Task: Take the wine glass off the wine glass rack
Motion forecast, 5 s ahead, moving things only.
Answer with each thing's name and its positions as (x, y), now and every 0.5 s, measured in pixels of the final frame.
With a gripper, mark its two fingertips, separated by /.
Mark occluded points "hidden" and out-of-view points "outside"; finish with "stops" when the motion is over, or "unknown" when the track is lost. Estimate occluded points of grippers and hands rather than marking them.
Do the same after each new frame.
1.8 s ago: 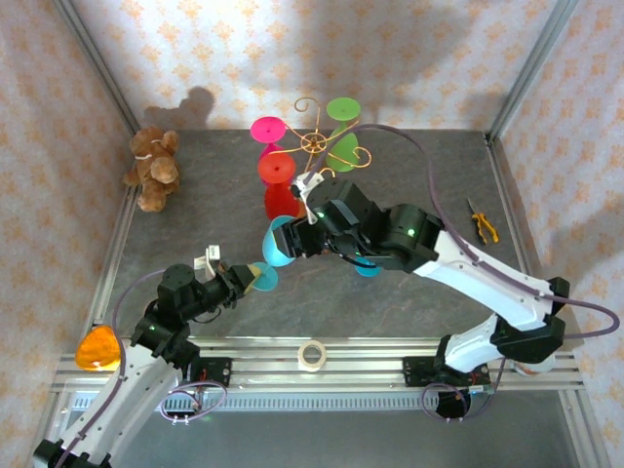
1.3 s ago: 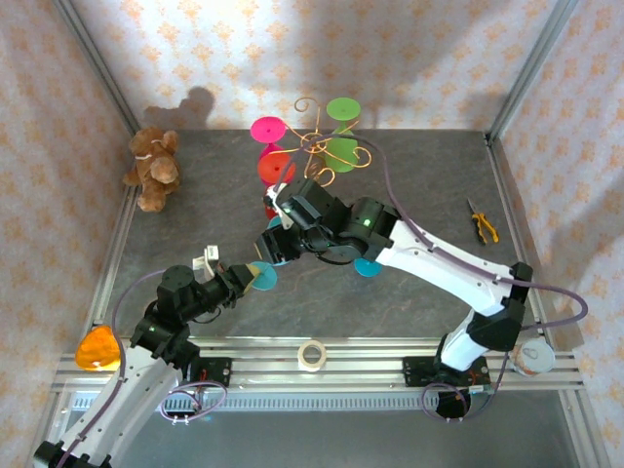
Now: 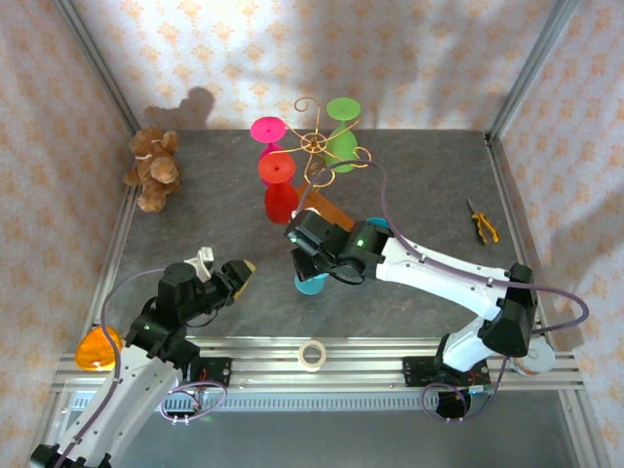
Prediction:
light blue wine glass: (313, 262) (323, 264) (329, 266) stops
robot's left gripper: (247, 279)/(254, 268) (242, 275)/(252, 265) (242, 275)/(252, 265) (242, 275)/(252, 265) (242, 275)/(251, 265) (240, 275)/(250, 265) (240, 264)/(251, 255) (240, 253)/(251, 243) (228, 246)/(241, 237) (200, 240)/(214, 229) (207, 239)/(223, 227)
robot's right gripper: (304, 257)/(305, 257) (318, 261)/(318, 260) (318, 261)/(319, 261) (318, 262)/(318, 262) (315, 263)/(321, 261) (309, 260)/(323, 256) (314, 247)/(330, 243) (369, 209)/(389, 214) (402, 152)/(418, 167) (386, 102)/(397, 117) (364, 96)/(374, 109)

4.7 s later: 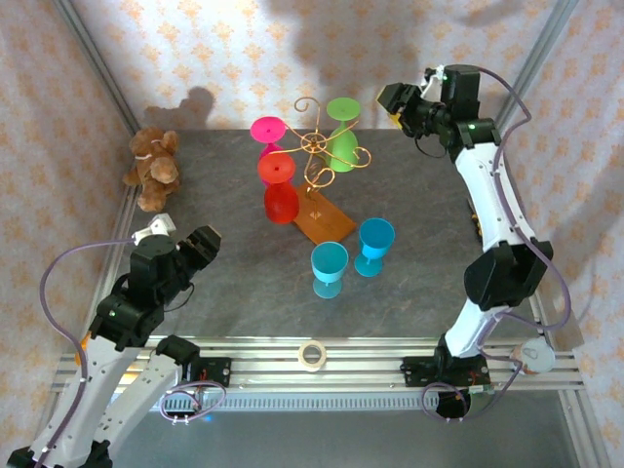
green wine glass: (342, 137) (342, 137) (342, 137) (342, 137) (344, 136) (348, 135) (350, 135) (350, 133) (352, 129) (356, 131) (359, 133)
robot's left gripper: (199, 244)/(213, 231) (211, 234)/(227, 223) (203, 231)/(218, 219) (202, 230)/(217, 219) (195, 233)/(211, 221) stops
robot's right gripper: (378, 99)/(389, 113) (353, 99)/(363, 111) (345, 99)/(355, 110) (345, 98)/(354, 107) (347, 100)/(351, 104) (349, 98)/(349, 99) (349, 98)/(349, 98) (349, 98)/(349, 98) (352, 90)/(352, 91) (358, 95)/(359, 95) (360, 95)/(361, 95)

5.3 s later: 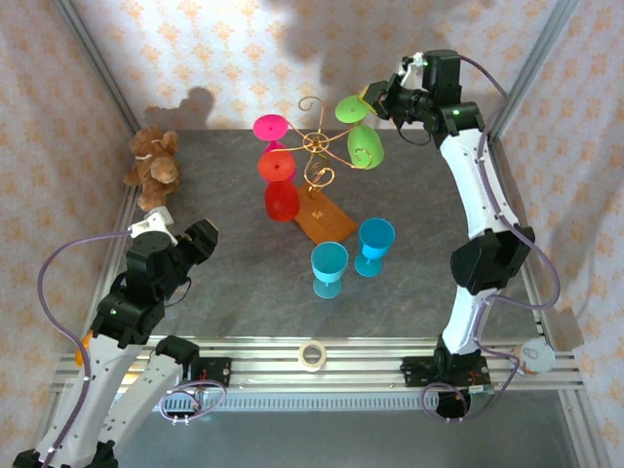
green wine glass: (361, 135) (352, 137) (344, 130) (337, 124) (359, 112) (417, 117) (428, 173) (421, 225) (360, 237) (299, 249) (293, 253)
robot's left gripper: (193, 235)/(210, 224) (192, 235)/(209, 224) (193, 236)/(210, 225) (194, 235)/(210, 224) (193, 236)/(210, 225) (186, 232)/(204, 221) (183, 246)/(202, 235) (198, 258)/(215, 248) (200, 275)/(216, 264) (214, 296)/(225, 283) (232, 288)/(236, 272)
robot's right gripper: (360, 98)/(361, 98) (351, 100)/(351, 101) (344, 92)/(344, 92) (338, 87)/(338, 88) (354, 75)/(355, 76) (418, 79)/(418, 79) (420, 137)/(421, 138) (402, 202)/(403, 202) (309, 239)/(309, 239) (259, 279)/(259, 278) (253, 284)/(254, 283)

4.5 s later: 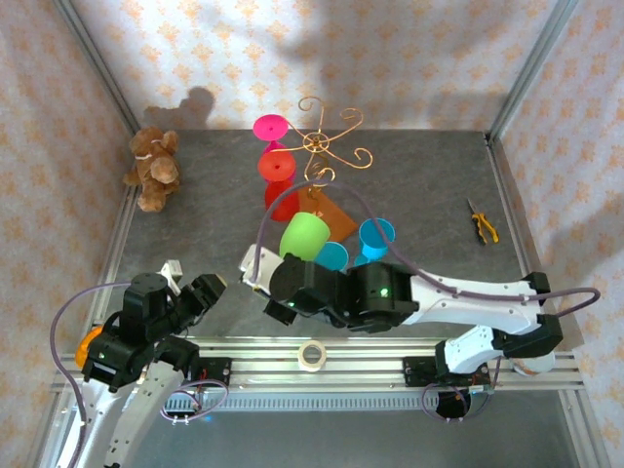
green wine glass: (299, 249) (293, 253) (291, 247) (284, 245) (274, 240) (267, 238) (260, 238) (255, 237) (253, 241) (257, 246) (260, 251)
robot's left gripper: (213, 296)/(224, 283) (232, 288)/(236, 272) (242, 284)/(239, 266) (244, 278)/(239, 260) (245, 274)/(240, 260) (244, 265)/(242, 262) (244, 264)/(244, 264) (245, 262)/(245, 262) (244, 259)/(244, 259) (243, 262)/(243, 262) (243, 265)/(243, 265)
robot's right gripper: (259, 279)/(260, 278) (253, 284)/(254, 283) (250, 278)/(251, 278) (245, 277)/(245, 276) (235, 277)/(235, 276) (235, 278)/(235, 277) (237, 282)/(237, 281) (238, 282)/(239, 281) (240, 279)/(244, 273) (239, 277)/(246, 267) (250, 254)/(272, 232)

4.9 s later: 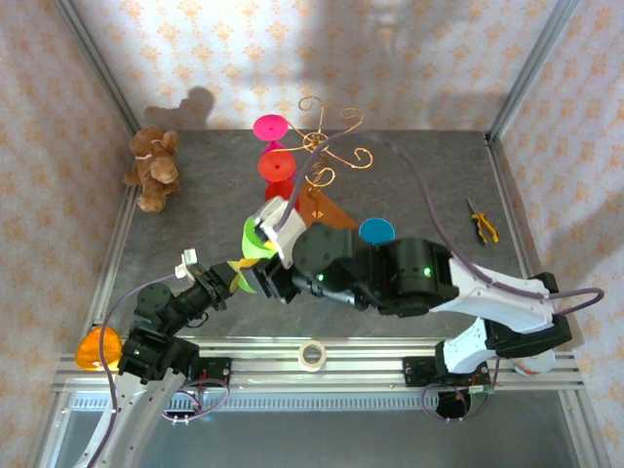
green wine glass: (259, 251) (261, 252) (261, 253) (260, 253) (270, 258) (289, 280) (327, 294) (347, 297) (355, 294) (363, 290) (365, 290)
robot's left gripper: (243, 265)/(243, 265) (244, 268)/(244, 267) (243, 269)/(243, 269) (241, 269)/(241, 269) (242, 275)/(242, 266) (228, 281)/(234, 271) (225, 276)/(234, 267) stops
robot's right gripper: (244, 262)/(263, 242) (253, 245)/(275, 226) (247, 253)/(261, 240) (249, 255)/(250, 254) (257, 262)/(258, 262) (276, 284)/(277, 283) (317, 296)/(318, 296) (351, 284)/(352, 284) (354, 280)/(355, 280) (347, 282)/(353, 281) (344, 276)/(356, 273)

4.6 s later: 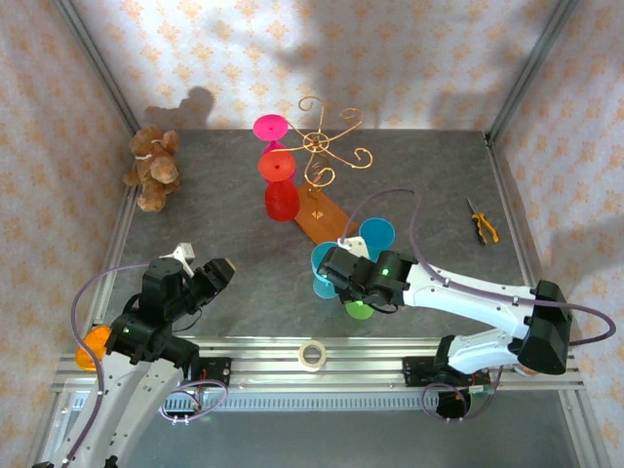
robot's left gripper: (222, 275)/(232, 266) (222, 272)/(231, 262) (220, 226)/(230, 215) (244, 176)/(254, 161) (253, 169)/(262, 153) (260, 162)/(266, 149) (261, 158)/(266, 146) (263, 164)/(268, 152) (270, 167)/(275, 155) stops
robot's right gripper: (347, 282)/(354, 281) (343, 271)/(358, 268) (352, 233)/(371, 233) (345, 195)/(363, 197) (340, 189)/(358, 192) (339, 185)/(356, 188) stops

